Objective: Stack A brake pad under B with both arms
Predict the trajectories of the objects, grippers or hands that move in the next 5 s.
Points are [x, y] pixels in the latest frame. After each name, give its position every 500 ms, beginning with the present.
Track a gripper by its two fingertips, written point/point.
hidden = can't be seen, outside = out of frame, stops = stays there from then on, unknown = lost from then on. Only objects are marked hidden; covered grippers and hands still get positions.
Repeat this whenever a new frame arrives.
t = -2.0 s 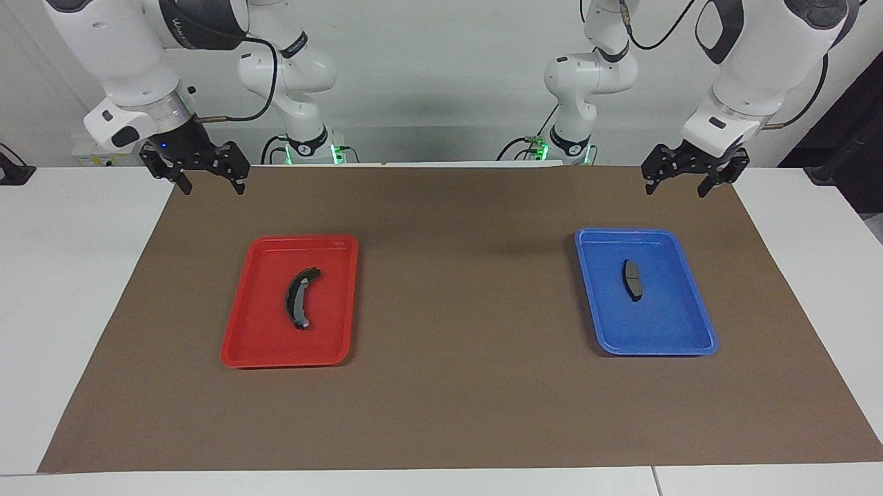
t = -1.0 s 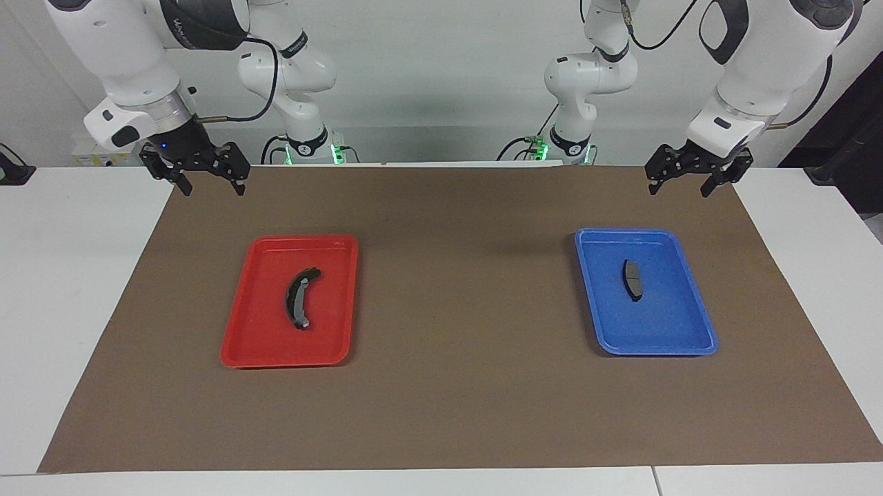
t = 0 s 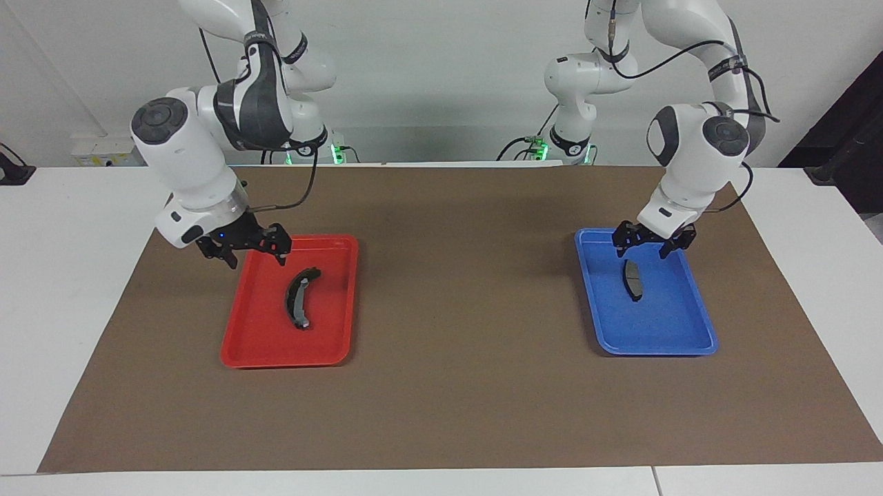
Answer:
curved dark brake shoe: [299, 298] [299, 298] [299, 298] [299, 298] [299, 298] [298, 298] [296, 297] [288, 295] stops
small dark brake pad: [632, 280] [632, 280] [632, 280] [633, 280] [641, 279] [598, 269] [535, 255] [488, 260] [460, 275] [446, 281] [444, 284]
robot's left gripper: [622, 254]/[662, 255] [615, 277]/[651, 277] [616, 281]/[649, 280] [625, 281]/[640, 281] [637, 280]/[652, 279] [623, 269]/[641, 268] [523, 252]/[540, 250] [477, 263]/[494, 260] [449, 278]/[465, 276] [436, 285]/[451, 282] [436, 287]/[451, 285]
robot's right gripper: [236, 264]/[281, 262] [260, 288]/[301, 285] [274, 299]/[311, 296] [279, 301]/[309, 297] [283, 299]/[308, 295] [287, 298]/[304, 296] [284, 298]/[301, 296] [277, 295]/[295, 293] [269, 294]/[287, 291] stops

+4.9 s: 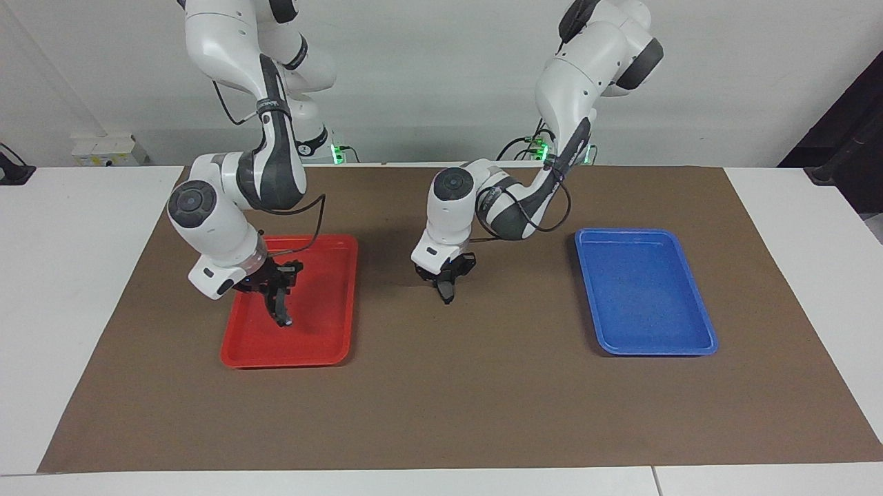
curved dark brake shoe: [281, 293] [281, 293] [288, 292] [362, 287] [423, 281] [447, 281] stops
robot's left gripper: [436, 287]/[451, 284] [436, 297]/[472, 291] [468, 291]/[508, 283] [582, 243]/[629, 237] [652, 215]/[700, 214] [654, 194]/[703, 194] stops
robot's right gripper: [269, 294]/[287, 292] [269, 294]/[287, 292] [274, 293]/[293, 291] [347, 285]/[365, 282] [418, 281]/[435, 278] [431, 284]/[447, 280] stops

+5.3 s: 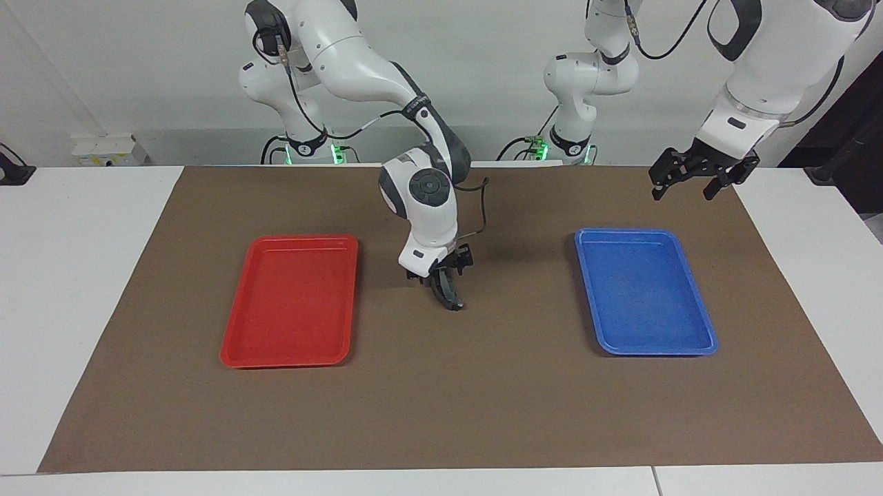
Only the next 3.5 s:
robot's right gripper: [423, 282]/[457, 274] [393, 275]/[432, 270] [281, 244]/[325, 245] [195, 206]/[244, 206] [191, 201]/[240, 200] [189, 197]/[239, 196] [176, 186]/[226, 186] [177, 185]/[226, 185]

